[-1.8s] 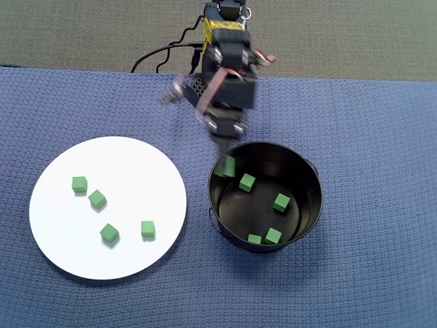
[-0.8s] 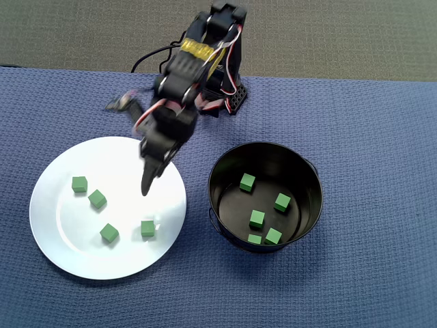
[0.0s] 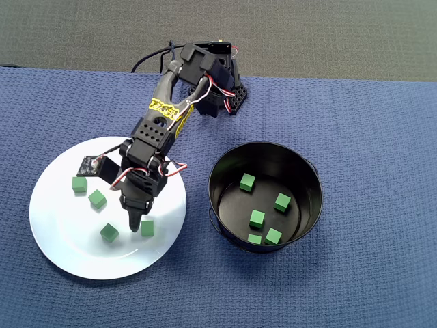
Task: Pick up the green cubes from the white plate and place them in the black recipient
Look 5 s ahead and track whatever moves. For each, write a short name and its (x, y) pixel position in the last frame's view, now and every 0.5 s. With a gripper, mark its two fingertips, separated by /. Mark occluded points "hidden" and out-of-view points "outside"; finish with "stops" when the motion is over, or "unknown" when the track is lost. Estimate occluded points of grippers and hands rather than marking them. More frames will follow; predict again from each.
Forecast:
green cube: (147, 228) (147, 228) (147, 228) (147, 227) (144, 214) (177, 193) (249, 194) (261, 222) (262, 236) stops
gripper: (142, 210)/(138, 224) (148, 218)/(144, 232) (148, 224)/(144, 234) (147, 224)/(146, 228) (147, 225)/(146, 227) (149, 176)/(147, 177) (252, 195)/(253, 197) (217, 184)/(217, 195) (113, 173)/(113, 173) (101, 184)/(92, 186) (108, 195)/(95, 202)

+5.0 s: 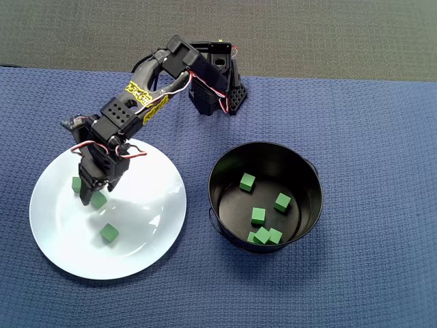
green cube: (97, 199) (97, 199) (97, 199) (98, 199) (100, 194) (147, 167) (229, 175) (276, 197) (288, 210) (293, 215) (293, 215)
gripper: (107, 194)/(94, 201) (110, 198)/(98, 207) (107, 200)/(96, 207) (105, 198)/(97, 204) (104, 197)/(102, 198) (140, 164)/(138, 166) (237, 184)/(237, 186) (254, 187)/(256, 202) (130, 170)/(114, 177) (98, 172)/(86, 182) (67, 178)/(65, 194)

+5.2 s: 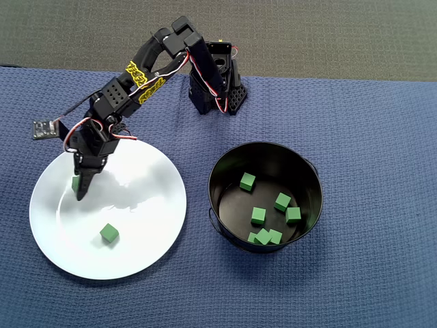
green cube: (79, 184) (79, 184) (84, 167) (89, 150) (219, 160) (264, 187) (261, 200) stops
green cube: (281, 202) (281, 202) (281, 202) (281, 202) (281, 202) (283, 201) (290, 198) stops
gripper: (74, 178)/(76, 195) (74, 179)/(75, 189) (76, 180)/(76, 182) (89, 151)/(88, 153) (211, 162)/(211, 163) (263, 171)/(268, 183) (154, 170)/(145, 177) (112, 191)/(101, 197) (114, 201)/(102, 206) (113, 215)/(102, 221) (107, 223)/(96, 229)

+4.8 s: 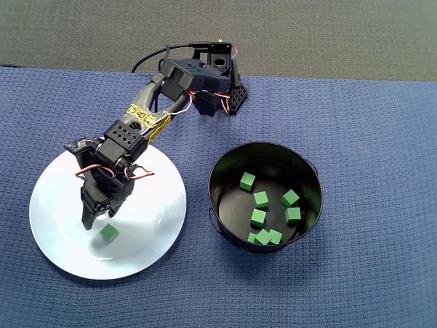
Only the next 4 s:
green cube: (109, 233) (109, 233) (110, 232) (112, 218) (132, 180) (203, 205) (244, 221) (240, 224) (236, 228)
gripper: (109, 220)/(98, 226) (113, 227)/(104, 235) (113, 232)/(109, 237) (115, 230)/(113, 231) (136, 167)/(134, 168) (254, 173)/(254, 174) (231, 164)/(231, 170) (202, 145)/(202, 145) (204, 144)/(204, 144)

